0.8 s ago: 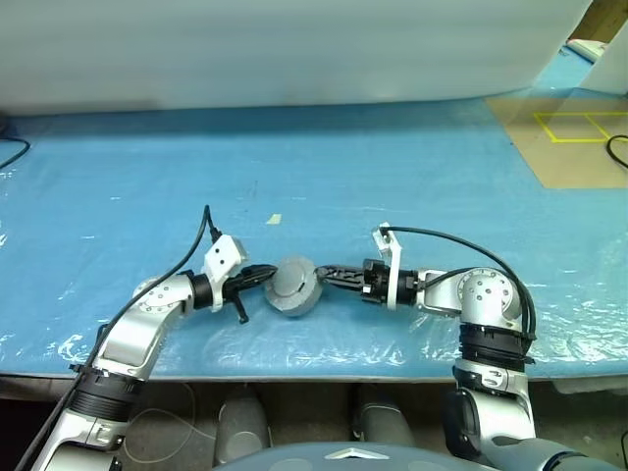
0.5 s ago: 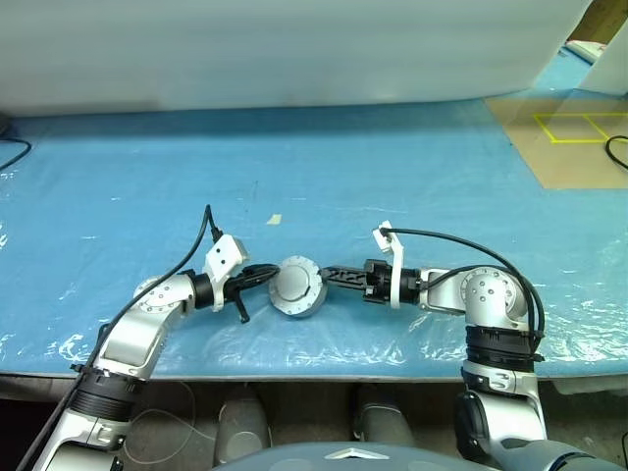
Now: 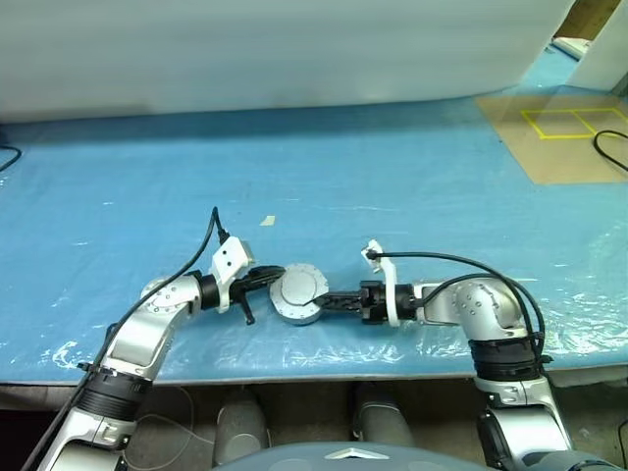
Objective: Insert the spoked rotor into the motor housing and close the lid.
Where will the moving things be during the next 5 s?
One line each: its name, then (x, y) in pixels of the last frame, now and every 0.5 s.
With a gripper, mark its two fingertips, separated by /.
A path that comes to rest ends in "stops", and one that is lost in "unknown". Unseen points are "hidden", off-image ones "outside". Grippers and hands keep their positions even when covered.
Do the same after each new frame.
round silver motor housing with lid: (299, 293) (295, 290) (297, 257) (301, 227) (296, 208) (289, 213) (289, 212) (291, 210) (265, 207) (227, 204) (195, 209)
left gripper: (285, 269)/(280, 278) (282, 266)/(277, 275) (263, 241)/(259, 250) (250, 218)/(246, 227) (281, 220)/(275, 230) (291, 208)/(285, 220) (292, 204)/(287, 216) (291, 200)/(286, 214) (266, 197)/(263, 211) (229, 193)/(228, 207) (197, 197)/(199, 210)
right gripper: (313, 300)/(317, 305) (311, 288)/(316, 294) (315, 252)/(319, 261) (321, 219)/(324, 230) (318, 203)/(320, 217) (311, 207)/(313, 221) (311, 209)/(314, 222) (309, 203)/(312, 220) (313, 190)/(313, 210) (302, 205)/(305, 215) (293, 215)/(298, 223)

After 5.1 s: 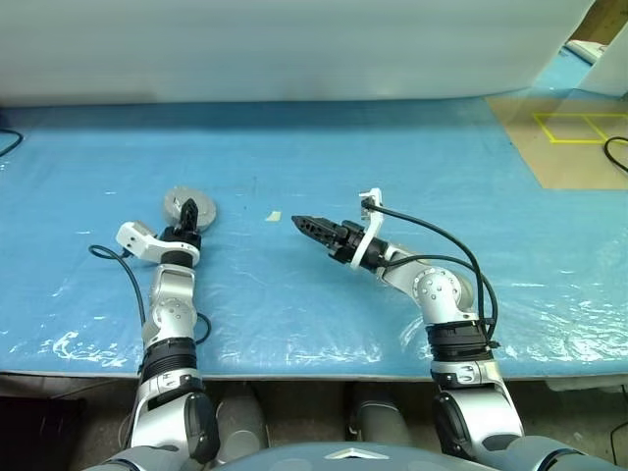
round silver motor housing with lid: (189, 210) (189, 208) (188, 207) (184, 208) (180, 210) (177, 212) (174, 212) stops
left gripper: (190, 198)/(193, 211) (191, 195)/(194, 208) (192, 191)/(194, 205) (184, 187)/(187, 202) (153, 181)/(159, 200) (174, 188)/(188, 208) (208, 198)/(231, 219) (237, 208)/(268, 230) (241, 208)/(272, 230) (245, 207)/(277, 231) (247, 209)/(277, 233)
right gripper: (291, 217)/(296, 225) (297, 219)/(294, 225) (302, 221)/(292, 225) (306, 222)/(290, 225) (308, 219)/(290, 226) (320, 216)/(301, 229) (336, 211)/(314, 231) (349, 212)/(326, 237) (347, 210)/(325, 237) stops

